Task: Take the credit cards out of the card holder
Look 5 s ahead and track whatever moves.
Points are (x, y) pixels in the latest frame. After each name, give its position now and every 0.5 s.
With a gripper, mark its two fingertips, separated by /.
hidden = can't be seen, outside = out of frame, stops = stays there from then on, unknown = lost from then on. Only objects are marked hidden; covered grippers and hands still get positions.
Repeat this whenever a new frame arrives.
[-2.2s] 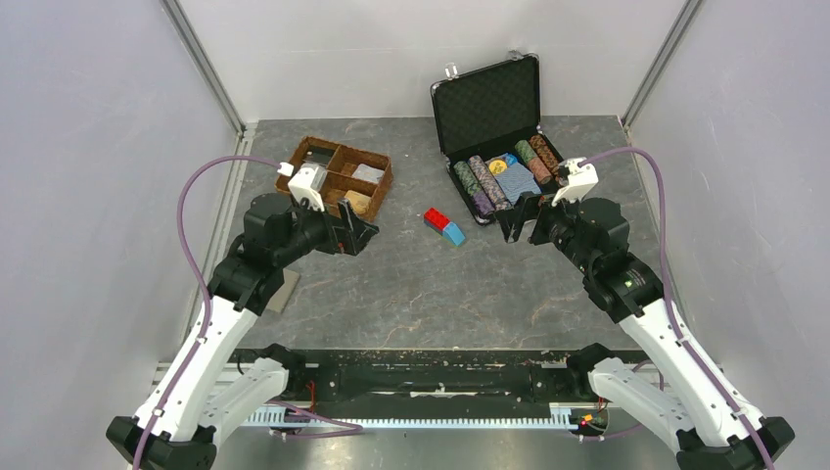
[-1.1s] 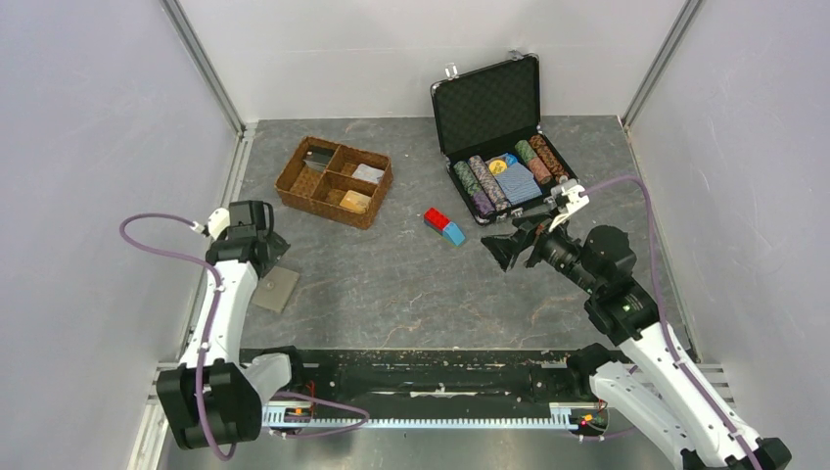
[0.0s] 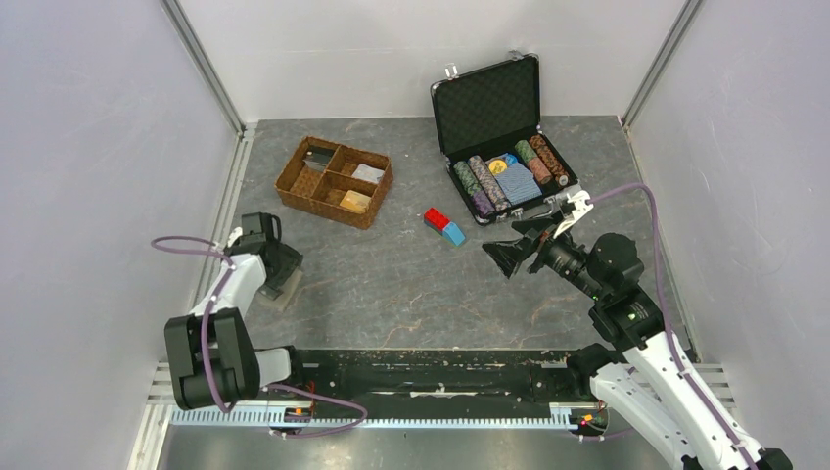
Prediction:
grey card holder: (279, 290) (339, 273) (359, 280) (370, 283) (411, 295) (451, 310) (451, 310) (453, 309) (458, 306) stops
robot's left gripper: (284, 290)/(299, 268) (355, 279)/(372, 262) (325, 268)/(347, 253) (337, 279)/(361, 270) (393, 299)/(411, 294) (428, 320)/(451, 314) (426, 303)/(445, 300) (438, 318)/(449, 317) (445, 322)/(457, 321) (440, 305)/(459, 303) (440, 306)/(458, 305)
robot's right gripper: (484, 242)/(511, 223) (482, 242)/(510, 225) (481, 249)/(503, 237) (478, 266)/(496, 257) (480, 281)/(495, 275) (482, 305)/(495, 305) (481, 311)/(489, 313) (470, 315)/(480, 317) (472, 312)/(472, 312) stops

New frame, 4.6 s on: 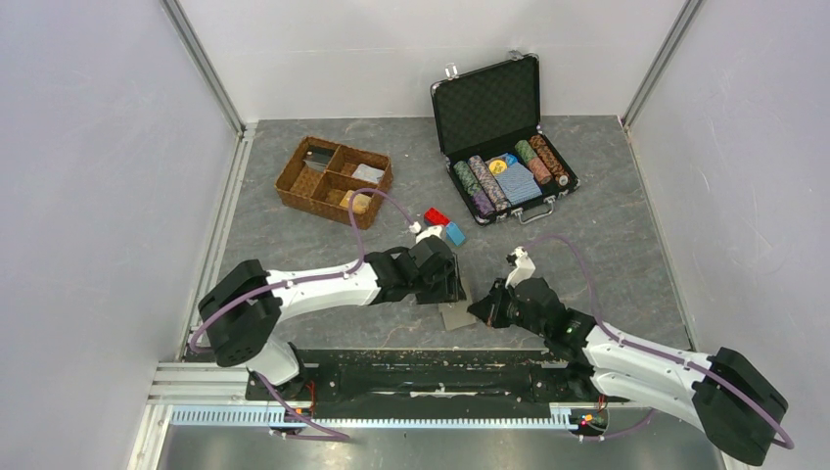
robot's left gripper: (445, 298)/(463, 297) (441, 307)/(459, 306) (451, 305)/(455, 305) (451, 305)/(451, 305) (437, 304)/(437, 304) (436, 308)/(436, 308) (438, 307)/(438, 307) (440, 308)/(440, 308) (443, 307)/(443, 307) (440, 307)/(440, 307) (432, 314)/(432, 314)
robot's right gripper: (470, 308)/(470, 308) (472, 308)/(472, 308) (471, 309)/(471, 309) (472, 308)/(472, 308) (474, 307)/(474, 307) (467, 300)/(485, 296) (450, 317)/(480, 305) (450, 319)/(482, 304) (451, 318)/(482, 304) (461, 306)/(487, 296) (478, 287)/(497, 281)

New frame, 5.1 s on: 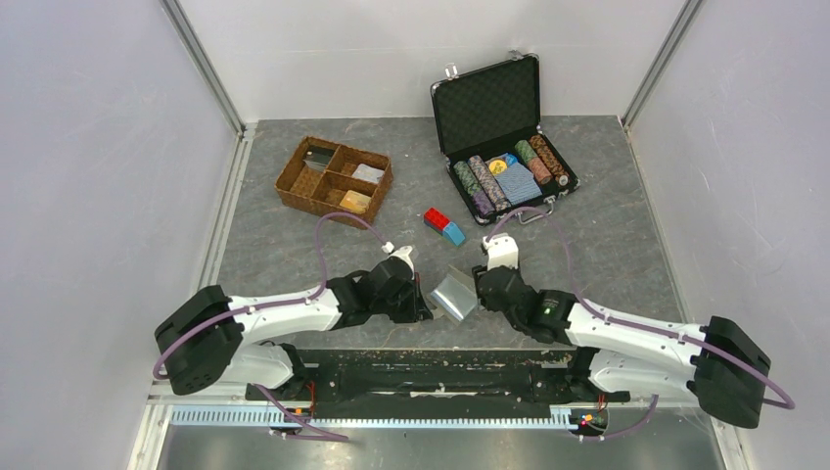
robot's left gripper: (431, 315)/(431, 315) (422, 319)/(422, 319) (412, 310)/(412, 310) stops
robot's right gripper: (480, 286)/(499, 280) (487, 290)/(501, 286) (484, 303)/(495, 301) (479, 286)/(494, 282) (448, 287)/(458, 281) (435, 303)/(455, 292) (436, 305)/(457, 295) (446, 298)/(463, 291) (462, 291)/(475, 287) (477, 287)/(492, 283) (452, 271)/(465, 265)

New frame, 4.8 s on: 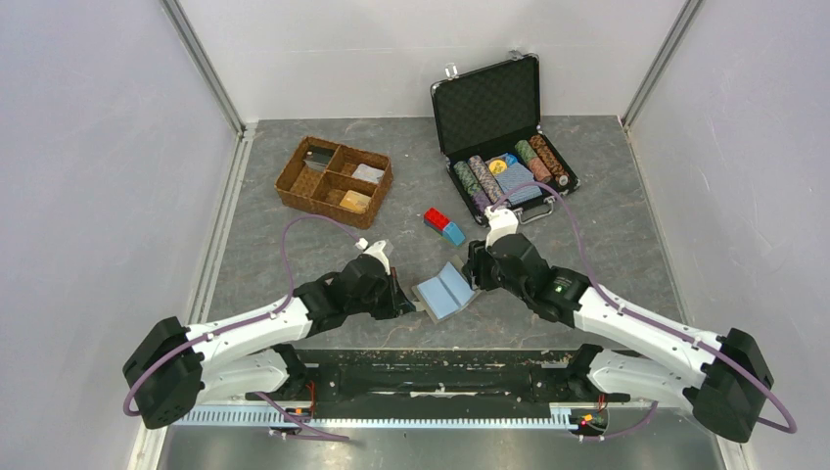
robot's right gripper: (464, 268)/(478, 264) (431, 287)/(444, 280) (430, 297)/(451, 286) (433, 300)/(451, 289) (445, 294)/(462, 285) (464, 284)/(481, 278) (449, 276)/(463, 269) (433, 289)/(448, 280) (428, 296)/(448, 283) (430, 298)/(448, 286) (442, 291)/(460, 282)

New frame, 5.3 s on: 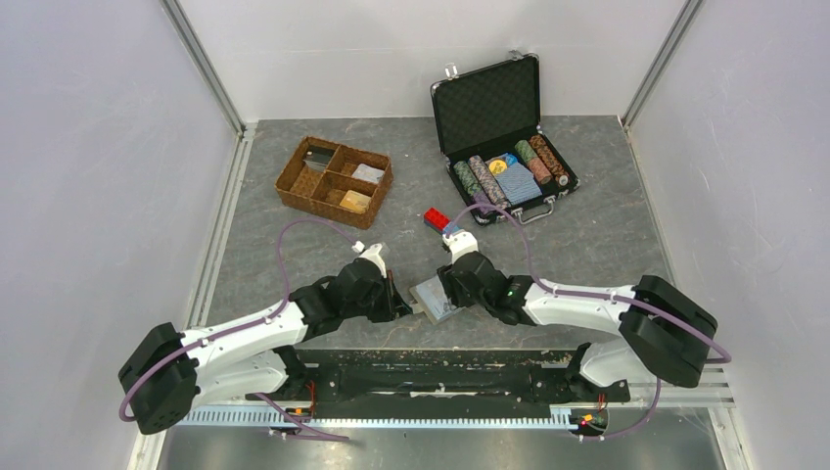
robot's left gripper: (411, 310)/(411, 310) (396, 308)/(399, 307) (411, 293)/(415, 293) (423, 306)/(423, 306) (420, 310)/(420, 310) (420, 309)/(420, 309) (420, 310)/(420, 310) (420, 310)/(420, 310) (420, 309)/(420, 309) (418, 308)/(419, 308) (429, 302)/(429, 302)
robot's right gripper: (447, 290)/(466, 280) (464, 286)/(481, 278) (438, 282)/(448, 276) (441, 297)/(449, 293) (445, 300)/(451, 297) (447, 304)/(449, 303) (444, 304)/(447, 303) (451, 304)/(451, 304) (463, 301)/(463, 301) (461, 302)/(463, 301) (456, 294)/(461, 293)

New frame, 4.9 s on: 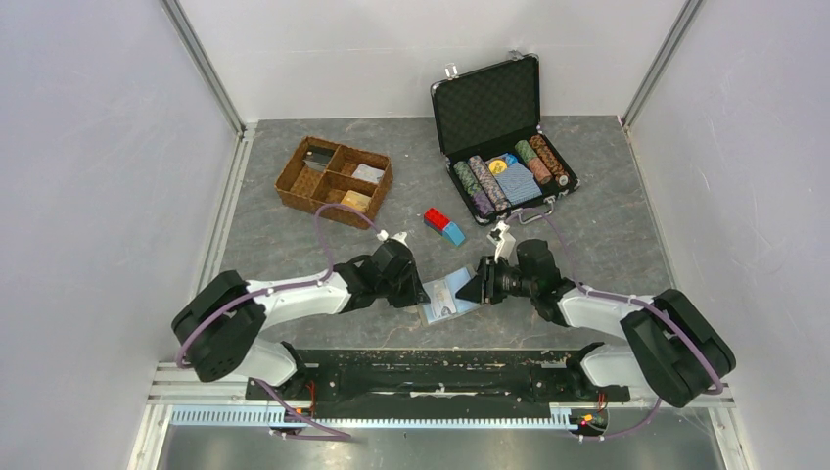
white credit card: (441, 300) (443, 300) (445, 300) (456, 294) (464, 283) (461, 288) (457, 293) (441, 274) (383, 200) (362, 169) (366, 158)
robot's left gripper: (428, 299)/(428, 299) (433, 303)/(433, 303) (435, 303)/(435, 303) (433, 304)/(433, 304) (432, 281)/(442, 281) (430, 268)/(443, 274) (441, 280)/(448, 285) (444, 279)/(444, 279) (385, 202)/(385, 202) (349, 166)/(349, 166) (358, 151)/(358, 151)
robot's right gripper: (457, 294)/(461, 293) (451, 298)/(458, 297) (451, 297)/(452, 297) (462, 293)/(462, 293) (477, 284)/(477, 284) (469, 287)/(469, 287) (465, 294)/(465, 294) (464, 294)/(465, 287) (466, 282)/(477, 266) stops

